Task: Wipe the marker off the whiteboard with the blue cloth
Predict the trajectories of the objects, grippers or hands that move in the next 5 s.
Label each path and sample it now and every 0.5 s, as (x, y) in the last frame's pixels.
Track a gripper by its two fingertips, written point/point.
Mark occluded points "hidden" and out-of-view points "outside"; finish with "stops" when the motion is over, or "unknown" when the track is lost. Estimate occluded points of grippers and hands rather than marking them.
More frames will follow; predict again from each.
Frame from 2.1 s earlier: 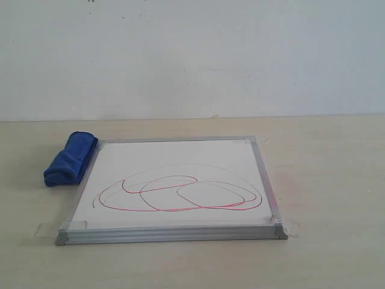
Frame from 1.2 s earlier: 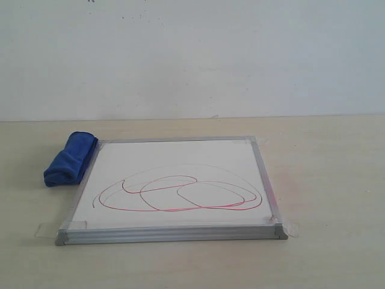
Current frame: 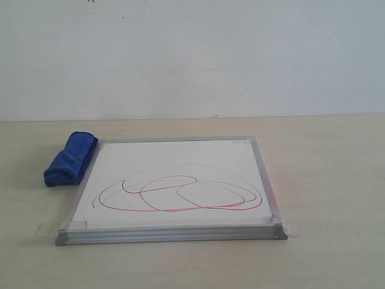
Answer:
robot's left gripper: outside outside outside outside outside outside (6, 64)/(9, 64) (38, 109)/(41, 109) (52, 120)/(55, 120) (44, 116)/(71, 115) (52, 139)/(78, 137)

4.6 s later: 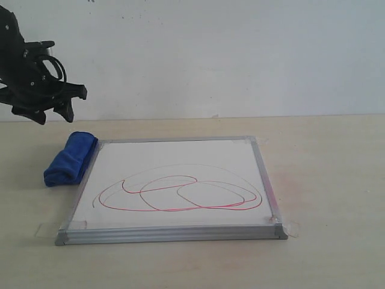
blue cloth: (71, 159) (71, 159) (71, 159) (71, 159) (72, 160) (71, 153) (65, 131) (81, 157) (88, 177) (91, 192) (121, 190)
robot's left gripper: (44, 118)/(72, 117) (54, 143)/(80, 142) (57, 150)/(82, 149) (57, 154)/(82, 154) (63, 155)/(80, 155) (68, 153)/(75, 152) (60, 119)/(67, 119) (75, 146)/(82, 147) (92, 179)/(98, 181) (88, 192)/(95, 194) (123, 188)/(129, 188)

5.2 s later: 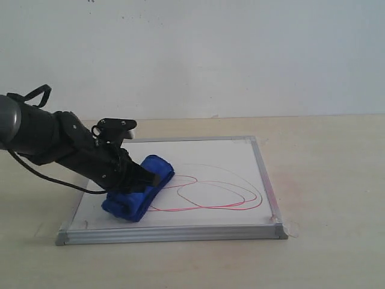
blue cloth: (139, 188) (88, 197) (140, 199) (121, 196) (87, 186) (158, 161) (79, 172) (139, 176) (179, 182) (161, 175) (143, 168)
robot's left gripper: (139, 189)/(146, 190) (81, 201)/(88, 201) (140, 202)/(147, 203) (114, 194)/(121, 194) (83, 183)/(91, 182) (154, 159)/(161, 158) (75, 167)/(82, 167) (149, 178)/(155, 179) (175, 179)/(182, 181) (90, 171)/(97, 172) (137, 166)/(143, 168)

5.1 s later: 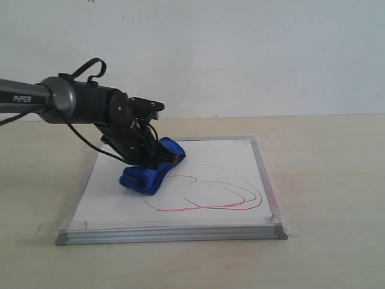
blue cloth: (153, 167) (164, 167) (174, 168) (192, 172) (241, 186) (195, 163) (213, 160) (229, 162) (208, 158) (186, 154) (273, 184)
robot's left gripper: (154, 164)/(160, 167) (190, 157)/(195, 160) (127, 155)/(133, 158) (202, 170)/(208, 173) (254, 189)/(260, 194) (191, 159)/(197, 161) (190, 150)/(197, 151) (255, 168)/(262, 170) (183, 151)/(189, 152) (186, 154)/(192, 155) (274, 186)/(281, 187)

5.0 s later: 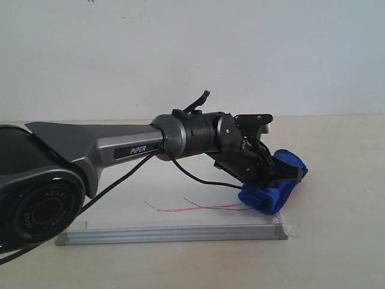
blue cloth: (273, 184) (224, 183) (229, 190) (263, 202) (267, 202) (236, 198) (160, 188) (209, 199) (248, 198) (266, 190) (273, 191)
robot's left gripper: (274, 186)/(281, 187) (217, 181)/(223, 182) (225, 191)/(232, 192) (267, 211)/(274, 214) (271, 205)/(278, 208) (238, 210)/(245, 213) (158, 188)/(164, 189) (197, 199)/(202, 203) (253, 200)/(259, 204) (264, 182)/(270, 185) (274, 185)/(281, 188)

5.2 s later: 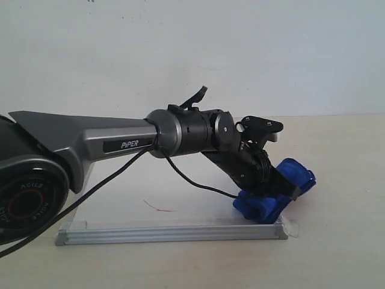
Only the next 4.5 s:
blue cloth: (274, 193) (226, 179) (209, 184) (205, 196) (153, 193) (95, 185) (198, 185) (271, 158) (291, 141) (288, 159)
robot's left gripper: (273, 190)/(280, 193) (224, 176)/(230, 178) (209, 178)/(215, 180) (209, 198)/(215, 201) (153, 201)/(158, 203) (80, 183)/(86, 183) (208, 173)/(215, 174) (268, 161)/(274, 158) (281, 134)/(286, 129) (279, 162)/(283, 157)

